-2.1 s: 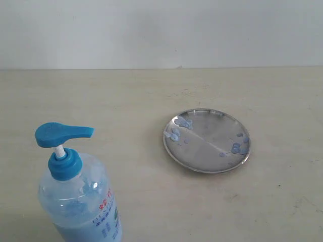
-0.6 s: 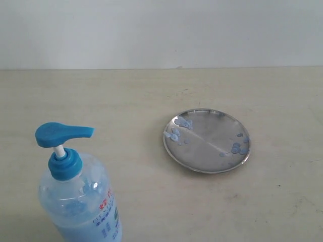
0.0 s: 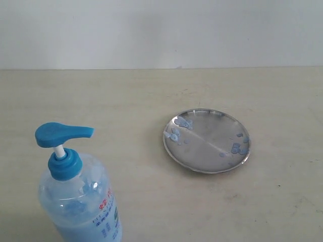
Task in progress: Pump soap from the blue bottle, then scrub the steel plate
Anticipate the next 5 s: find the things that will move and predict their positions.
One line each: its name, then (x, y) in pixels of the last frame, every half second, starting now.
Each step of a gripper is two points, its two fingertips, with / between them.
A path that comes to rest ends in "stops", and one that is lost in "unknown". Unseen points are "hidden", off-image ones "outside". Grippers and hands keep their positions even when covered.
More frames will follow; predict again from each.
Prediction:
blue soap pump bottle: (79, 199) (79, 199) (79, 199) (79, 199) (79, 199) (79, 199) (79, 199) (79, 199) (81, 192) (83, 179) (81, 166)
robot's left gripper: outside (23, 147)/(25, 148) outside/(0, 99) outside outside (8, 170)/(36, 199) (9, 133)/(40, 197) (59, 162)/(72, 223) (70, 171)/(78, 231) (84, 154)/(98, 200) (83, 149)/(99, 180)

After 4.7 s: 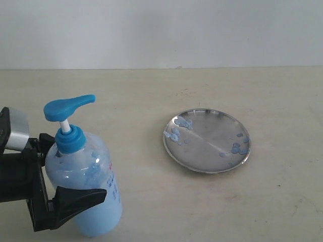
blue soap pump bottle: (84, 174) (79, 161) (85, 146) (97, 128) (116, 116) (137, 114) (143, 108) (143, 107) (144, 105) stops
robot's left gripper: (85, 153)/(101, 195) (80, 143)/(98, 173) (81, 125)/(98, 157) (99, 114)/(112, 143) (128, 99)/(138, 127) (140, 95)/(150, 122) (149, 95)/(157, 124) (149, 94)/(156, 123) (151, 92)/(158, 120) stops
robot's right gripper: outside outside outside outside outside (226, 23)/(227, 23) (182, 14)/(183, 14) (170, 22)/(171, 21) (160, 33)/(161, 33) (154, 29)/(154, 28) (152, 28)/(153, 27)

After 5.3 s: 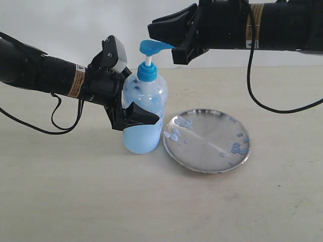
robot's left gripper: (151, 92)/(158, 120) (150, 91)/(157, 118) (150, 91)/(157, 118) (152, 91)/(159, 118) (146, 73)/(163, 103) (137, 46)/(155, 78) (81, 17)/(85, 21) outside outside outside outside
robot's right gripper: (148, 29)/(149, 28) (138, 46)/(139, 46) (138, 47)/(139, 47) outside (279, 10)/(279, 10) (279, 15)/(279, 15) (276, 20)/(276, 20) outside outside outside (239, 36)/(239, 36)

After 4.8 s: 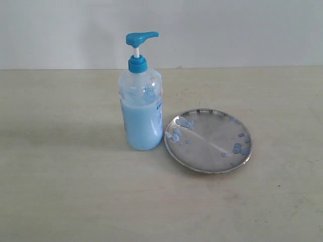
robot's right gripper: outside (209, 102)/(209, 102) (205, 108)/(205, 108) (191, 123)/(191, 123) (211, 118)/(211, 118) (209, 116)/(209, 116) (198, 113)/(198, 113) (225, 117)/(225, 117) (269, 42)/(269, 42) (309, 123)/(309, 123) outside

